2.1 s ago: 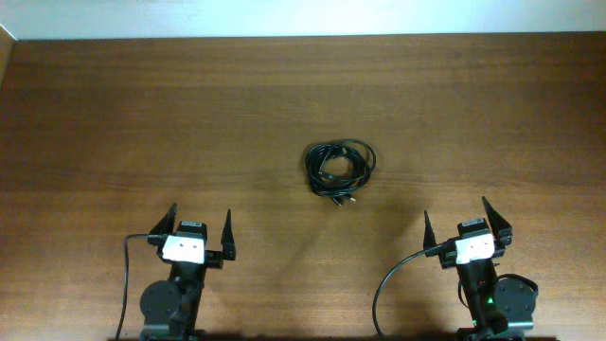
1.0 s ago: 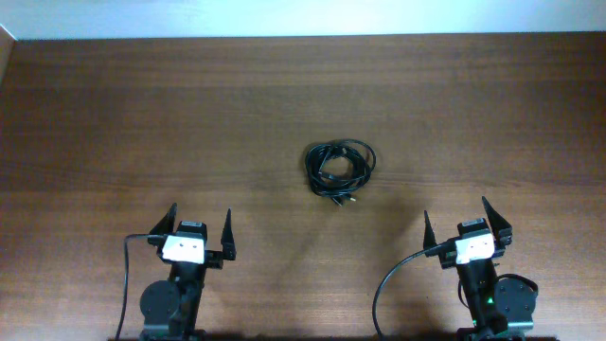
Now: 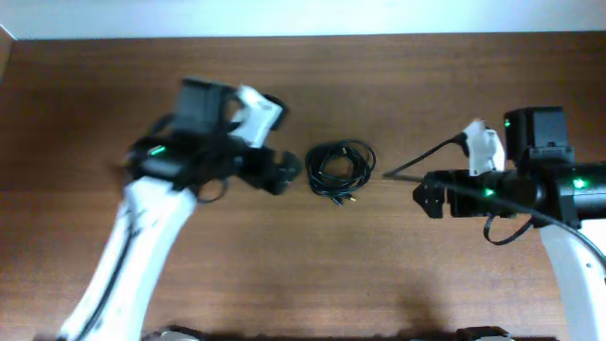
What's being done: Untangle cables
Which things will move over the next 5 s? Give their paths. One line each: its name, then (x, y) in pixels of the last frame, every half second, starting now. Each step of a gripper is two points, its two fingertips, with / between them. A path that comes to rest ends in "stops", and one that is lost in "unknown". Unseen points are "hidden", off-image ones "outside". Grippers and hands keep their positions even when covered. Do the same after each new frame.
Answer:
black cable with silver plug: (339, 170) (339, 170) (339, 170) (343, 166) (333, 163) (295, 173) (294, 169) (300, 168) (308, 163) (363, 147) (379, 172)
long black cable: (338, 171) (338, 171) (338, 171) (343, 168) (333, 167) (296, 178) (296, 176) (302, 177) (310, 175) (361, 168) (374, 188)
short black cable: (341, 171) (341, 171) (341, 171) (345, 168) (335, 169) (301, 182) (303, 183) (307, 186) (312, 188) (362, 174) (370, 198)
robot's left gripper: (253, 143)/(293, 165) (304, 169)/(325, 189) (325, 179)/(328, 204) (333, 163)/(333, 163) (281, 113)/(281, 113) (230, 75)/(270, 123) (211, 100)/(260, 145) (218, 105)/(266, 151) (229, 107)/(275, 155) (267, 115)/(301, 160) (311, 82)/(335, 116)
robot's right gripper: (418, 195)/(464, 193) (384, 222)/(424, 202) (388, 229)/(429, 210) (384, 220)/(424, 200) (364, 167)/(399, 151) (317, 169)/(351, 154) (314, 194)/(338, 183) (306, 160)/(323, 153) (330, 158)/(330, 158) (389, 114)/(389, 114) (409, 128)/(409, 128)

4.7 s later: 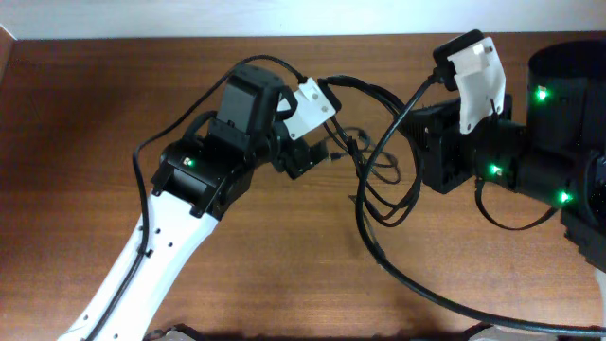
black cable with silver plug: (381, 147) (377, 189) (376, 204) (377, 205) (377, 206) (376, 206) (376, 205) (376, 204) (382, 148) (401, 125) (427, 158)
long black cable: (374, 162) (374, 206) (374, 221) (375, 221) (375, 221) (375, 221) (375, 222) (375, 222) (374, 176) (377, 160) (386, 189)
short black cable: (372, 166) (369, 219) (368, 237) (370, 238) (371, 238) (372, 238) (372, 238) (371, 238) (359, 199) (344, 181) (335, 199)
robot's left gripper: (285, 95)/(320, 142) (314, 72)/(348, 124) (295, 77)/(330, 123) (262, 102)/(301, 146) (261, 108)/(299, 152) (260, 109)/(299, 153) (260, 110)/(299, 153) (260, 110)/(298, 153) (260, 109)/(298, 153) (286, 108)/(317, 156) (363, 121)/(359, 183)
robot's right gripper: (400, 120)/(401, 120) (411, 136)/(414, 135) (422, 154)/(443, 148) (398, 210)/(408, 209) (382, 212)/(397, 212) (389, 221)/(410, 220) (388, 218)/(409, 217) (394, 223)/(400, 223) (382, 141)/(382, 141) (432, 81)/(432, 81) (472, 121)/(472, 120)

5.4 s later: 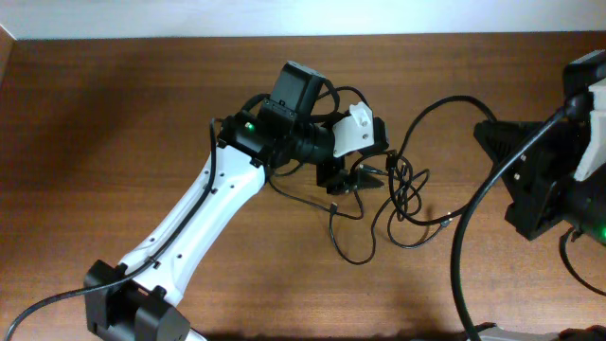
black cable with silver plug: (433, 166) (473, 102) (531, 103) (589, 95) (566, 159) (549, 197) stops
long black cable: (392, 196) (275, 118) (225, 127) (210, 133) (235, 173) (250, 198) (250, 198) (251, 198) (282, 196) (425, 190) (489, 188)
short black cable: (338, 204) (275, 142) (244, 171) (239, 204) (239, 204) (239, 204) (239, 204) (239, 204) (253, 203) (321, 199) (348, 197)
robot's left gripper: (380, 144)/(383, 187) (222, 106)/(222, 106) (94, 104)/(94, 104) (208, 97)/(208, 97) (230, 107)/(235, 110) (206, 90)/(237, 105) (35, 85)/(102, 85) (49, 83)/(115, 85) (65, 85)/(129, 88) (71, 85)/(134, 90) (86, 87)/(147, 94)
robot's right gripper: (479, 128)/(479, 128) (584, 96)/(584, 96) outside outside outside (430, 88)/(482, 80) (344, 213)/(384, 186) (307, 265)/(339, 234) (336, 152)/(336, 152) outside outside

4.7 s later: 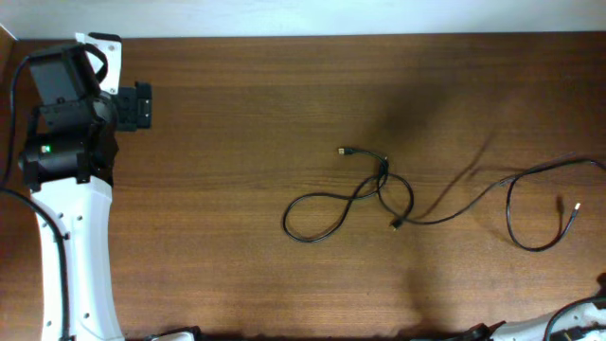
long black cable: (483, 188) (492, 188) (509, 177) (516, 173) (516, 172) (515, 172) (515, 172) (515, 172) (515, 172) (515, 172) (555, 153)
robot's left gripper: (75, 88)/(138, 93) (90, 86)/(151, 93) (92, 89)/(152, 93) (97, 86)/(156, 91) (100, 86)/(159, 91) (103, 85)/(161, 91) stops
robot's right gripper: outside (510, 107)/(562, 130) (404, 143)/(424, 183) (440, 202)/(454, 240) (444, 217)/(444, 217) (472, 160)/(472, 160) (433, 183)/(451, 214) (401, 200)/(420, 225) (408, 206)/(418, 228) (416, 219)/(416, 219) (521, 118)/(521, 118)

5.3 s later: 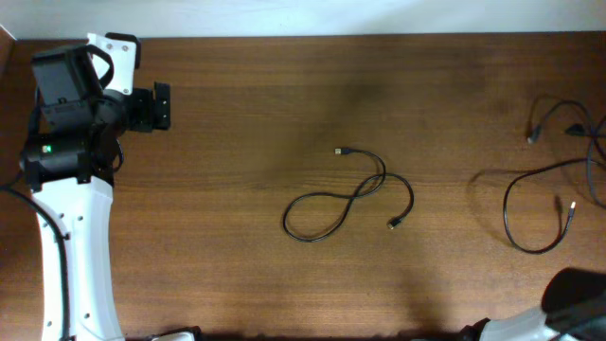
long black cable: (580, 142) (578, 159) (566, 167) (554, 176) (550, 180) stops
short black cable: (348, 196) (348, 196) (348, 196) (348, 196) (348, 196) (348, 196) (347, 196) (333, 183) (328, 177) (331, 183) (331, 188)
robot's left gripper: (109, 85)/(167, 92) (111, 90)/(168, 97) (151, 100)/(201, 115) (207, 101)/(250, 135) (210, 102)/(252, 136) (212, 107)/(253, 141) stops
robot's right gripper: outside outside (458, 143)/(513, 147) (395, 214)/(439, 213) (341, 186)/(364, 214) (353, 164)/(365, 195) (352, 214)/(362, 232) (332, 185)/(336, 199) (327, 192)/(327, 192) (354, 147)/(354, 147) (333, 188)/(342, 198)

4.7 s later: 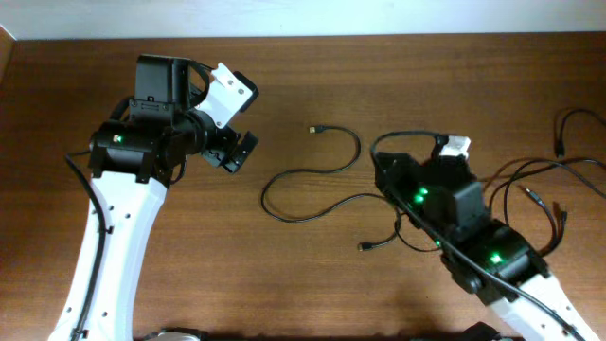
short black cable: (331, 188) (331, 188) (331, 188) (331, 189) (333, 191) (338, 194) (391, 167) (541, 111) (563, 119) (561, 124) (561, 124)
robot's left gripper: (215, 107)/(255, 141) (184, 95)/(230, 124) (100, 108)/(158, 109) (106, 109)/(163, 111) (113, 109)/(169, 111) (113, 109)/(169, 111) (115, 110)/(168, 112) (162, 102)/(211, 112) (225, 104)/(272, 128) (222, 91)/(271, 118) (7, 237)/(107, 232)
robot's right gripper: (379, 156)/(388, 164) (291, 229)/(327, 238) (285, 220)/(304, 179) (284, 239)/(297, 215) (283, 241)/(295, 219) (292, 227)/(292, 227) (354, 113)/(354, 113) outside outside outside outside

